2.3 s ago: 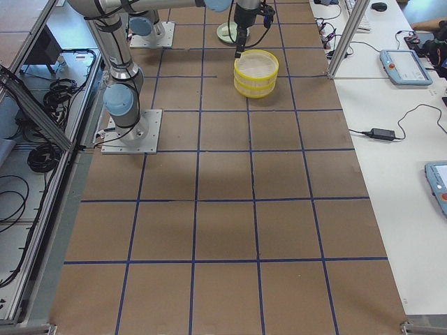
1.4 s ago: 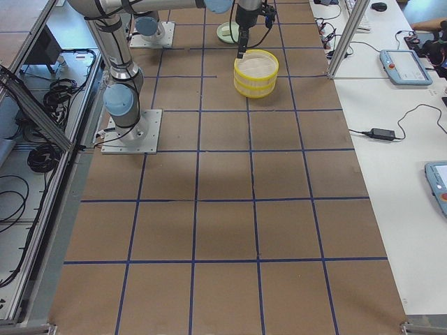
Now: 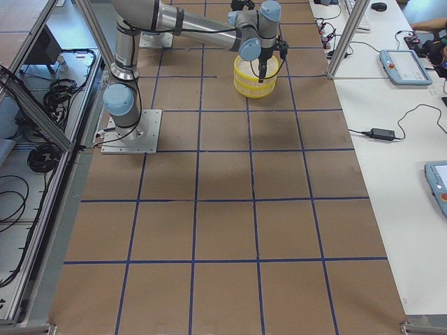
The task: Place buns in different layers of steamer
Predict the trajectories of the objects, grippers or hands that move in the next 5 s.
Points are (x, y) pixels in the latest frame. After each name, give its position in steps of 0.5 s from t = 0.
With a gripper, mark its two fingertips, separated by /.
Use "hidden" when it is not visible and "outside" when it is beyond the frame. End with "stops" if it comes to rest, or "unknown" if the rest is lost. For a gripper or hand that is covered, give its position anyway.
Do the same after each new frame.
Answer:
yellow steamer top layer: (256, 68) (256, 67) (255, 65) (256, 66) (260, 71) (261, 76) (260, 80) (261, 80) (262, 77) (263, 71) (263, 66)
robot's left gripper: (230, 22)/(229, 30) (227, 26)/(226, 32) (233, 21)/(233, 22) (240, 2)/(240, 3) (250, 12)/(251, 13) (264, 47)/(264, 48) (263, 56)/(266, 59) (264, 44)/(267, 50) (253, 21)/(254, 28) (237, 21)/(239, 28) (236, 24)/(238, 32)
robot's right gripper: (261, 69)/(261, 82) (260, 73)/(260, 84) (258, 80)/(258, 82) (254, 71)/(254, 72) (261, 80)/(261, 81) (263, 93)/(263, 94) (262, 94)/(262, 96) (262, 94)/(262, 96) (263, 89)/(263, 90) (261, 78)/(261, 80) (260, 77)/(259, 78)

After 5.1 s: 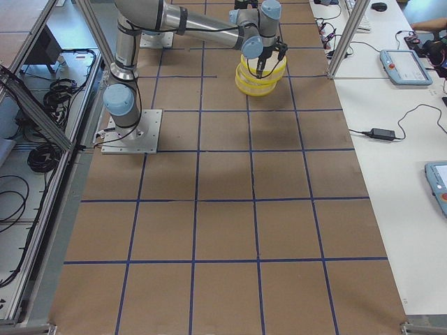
robot's left gripper: (237, 24)/(238, 32) (242, 23)/(244, 30) (242, 26)/(245, 33) (242, 27)/(243, 34) (242, 28)/(242, 31) (248, 17)/(248, 18) (253, 17)/(253, 18) (262, 35)/(263, 36) (265, 51)/(268, 52) (263, 47)/(271, 49) (262, 40)/(265, 44)
robot's right gripper: (259, 77)/(259, 78) (258, 78)/(257, 79) (257, 78)/(257, 79) (255, 79)/(255, 80) (254, 79)/(254, 80) (253, 79)/(252, 81) (257, 66)/(254, 78) (255, 54)/(253, 67) (249, 45)/(247, 59) stops

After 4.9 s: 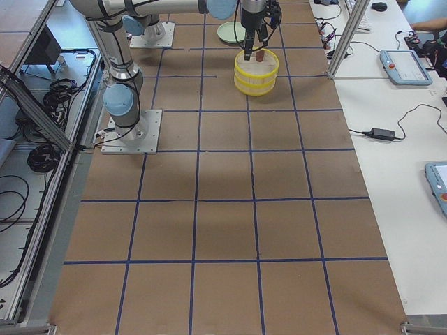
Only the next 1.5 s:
robot's left gripper: (262, 42)/(266, 46) (256, 15)/(257, 20) outside outside

